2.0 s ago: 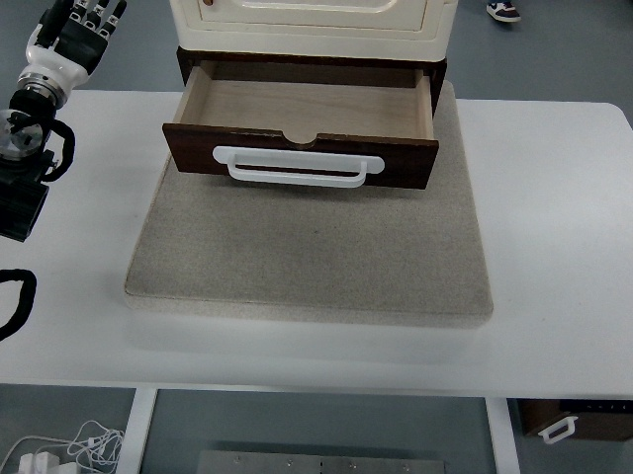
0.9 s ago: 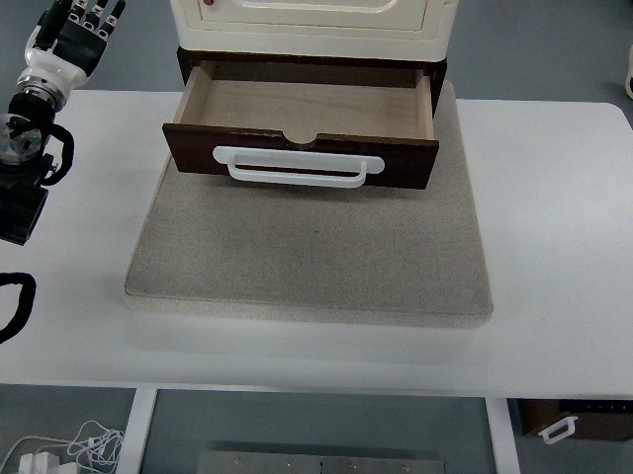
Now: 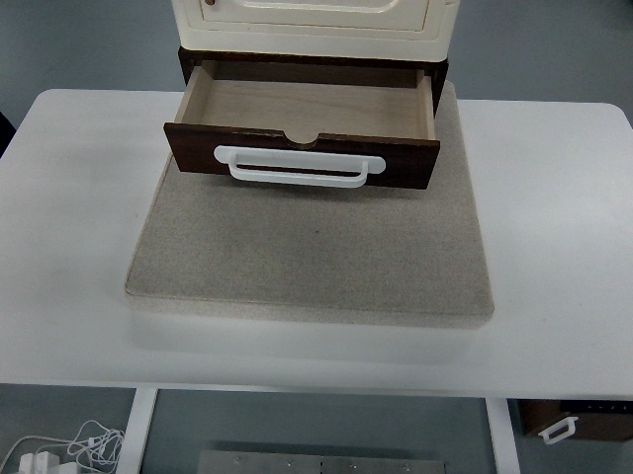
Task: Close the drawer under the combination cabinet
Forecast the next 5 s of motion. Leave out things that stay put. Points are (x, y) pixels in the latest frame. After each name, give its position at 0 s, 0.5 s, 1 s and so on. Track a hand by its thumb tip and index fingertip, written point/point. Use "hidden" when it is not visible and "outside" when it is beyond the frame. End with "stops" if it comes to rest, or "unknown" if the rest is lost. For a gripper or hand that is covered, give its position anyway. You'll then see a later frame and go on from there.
dark wooden drawer with white handle: (304, 124) (304, 124) (304, 124) (304, 124) (304, 124) (304, 124) (304, 124) (304, 124) (305, 120) (306, 112) (307, 104)
black and white robot hand: outside outside outside outside (387, 88)/(446, 23) (395, 257)/(492, 162) (337, 309)/(418, 245) (304, 319)/(370, 268) (298, 284)/(352, 232) (302, 254)/(348, 202) (313, 237)/(355, 186)

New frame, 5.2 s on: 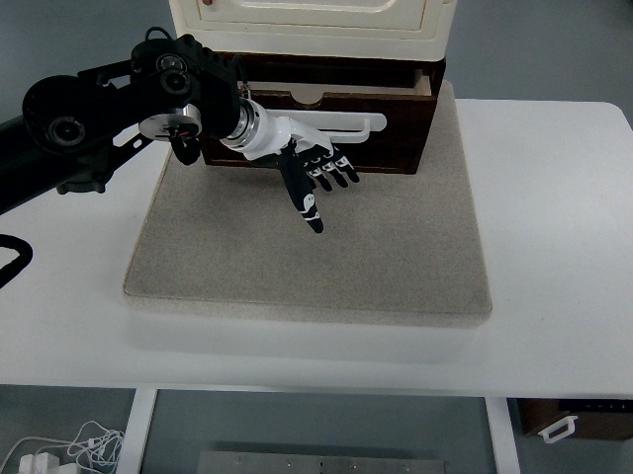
dark wooden drawer with white handle: (308, 101) (310, 92) stops
black and white robot hand: (319, 231)/(358, 181) (314, 203)/(347, 155) (309, 192)/(338, 143) (313, 191)/(341, 141) (338, 206)/(373, 152) outside outside outside outside outside (67, 0)/(89, 0)

